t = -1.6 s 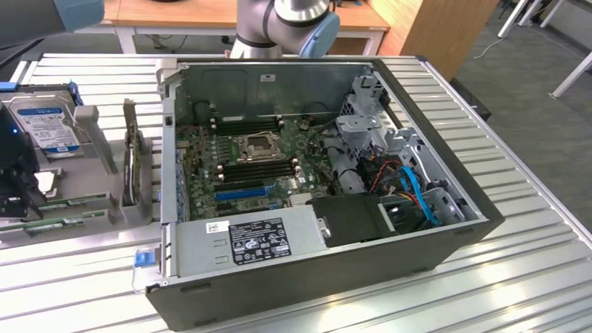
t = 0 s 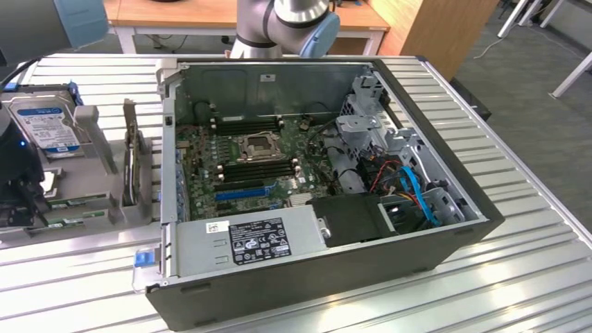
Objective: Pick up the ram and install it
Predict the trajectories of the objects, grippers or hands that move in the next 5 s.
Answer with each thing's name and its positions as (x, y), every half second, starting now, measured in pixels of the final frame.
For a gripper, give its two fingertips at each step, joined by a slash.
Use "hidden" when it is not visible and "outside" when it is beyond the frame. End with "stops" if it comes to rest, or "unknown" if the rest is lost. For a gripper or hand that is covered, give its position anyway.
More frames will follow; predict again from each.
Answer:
black robot gripper: (43, 227)/(47, 212) (44, 227)/(49, 212) (45, 228)/(50, 213) (51, 228)/(55, 212) (56, 228)/(60, 212) (62, 228)/(66, 212) (65, 228)/(69, 212) stops

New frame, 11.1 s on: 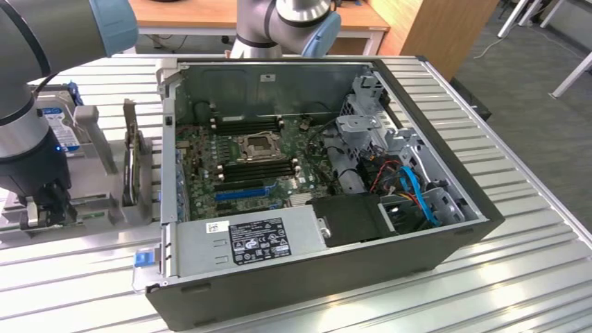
green RAM stick: (54, 225) (54, 225) (54, 225) (54, 225) (52, 223) (50, 221) (48, 218) (46, 214) (43, 210) (38, 205) (34, 200)
black robot gripper: (69, 223)/(71, 219) (69, 223)/(71, 219) (69, 223)/(71, 219) (69, 223)/(71, 219) (67, 221)/(69, 217) (66, 218)/(67, 215) (63, 215)/(65, 211) (60, 211)/(62, 208) (56, 207)/(58, 204) (52, 203)/(54, 199) (47, 197)/(49, 193)

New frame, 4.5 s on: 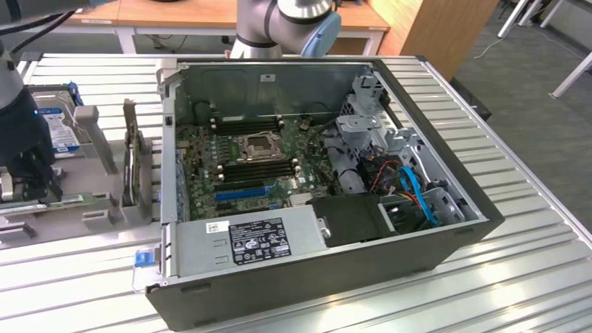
green RAM stick: (38, 205) (34, 200) (30, 195) (26, 189) (22, 183) (18, 177) (14, 171) (10, 164) (6, 158) (3, 152) (1, 146)
black robot gripper: (52, 203)/(54, 199) (47, 197)/(49, 193) (43, 191)/(45, 187) (38, 186)/(40, 182) (33, 180)/(36, 176) (29, 173)/(31, 170) (24, 166)/(26, 163) (19, 160)/(21, 156) (14, 154)/(17, 150) (9, 147)/(12, 143) (5, 142)/(8, 138)

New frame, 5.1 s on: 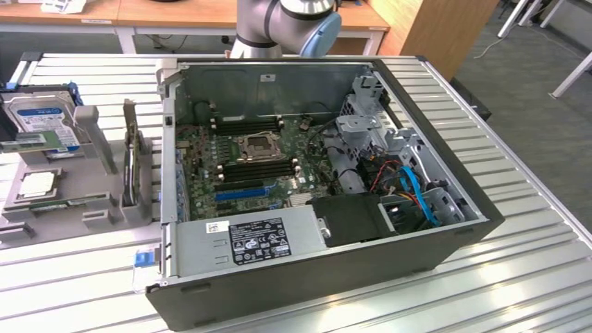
green RAM stick: (1, 145) (0, 143) (1, 142) (5, 142) (8, 142) (12, 142) (28, 140) (56, 137) (81, 134) (95, 133) (109, 131)
black robot gripper: (5, 141)/(7, 137) (3, 138)/(6, 135) (5, 137)/(8, 133) (10, 137)/(13, 133) (16, 136)/(19, 133) (21, 136)/(24, 132) (40, 135)/(43, 131) (73, 132)/(75, 129) (100, 130)/(103, 126) (115, 128)/(117, 124) (129, 126)/(131, 123)

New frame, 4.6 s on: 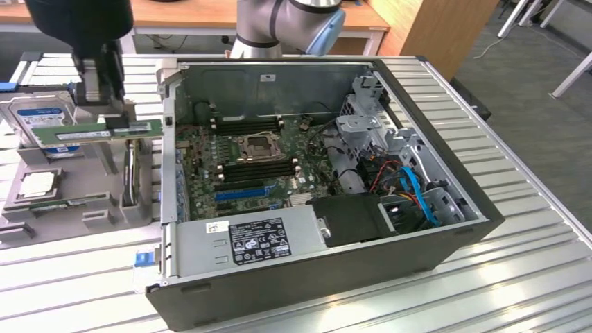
green RAM stick: (98, 132) (112, 130) (126, 128) (140, 126) (153, 125) (163, 123) (174, 121) (184, 119) (195, 118) (199, 117) (201, 117)
black robot gripper: (117, 128)/(119, 124) (132, 126)/(133, 122) (146, 124)/(148, 121) (161, 123)/(162, 119) (174, 121)/(175, 117) (184, 119)/(185, 116) (194, 118)/(195, 114) (204, 116)/(205, 113) (214, 115)/(215, 111) (217, 115)/(219, 111) (220, 115)/(222, 111)

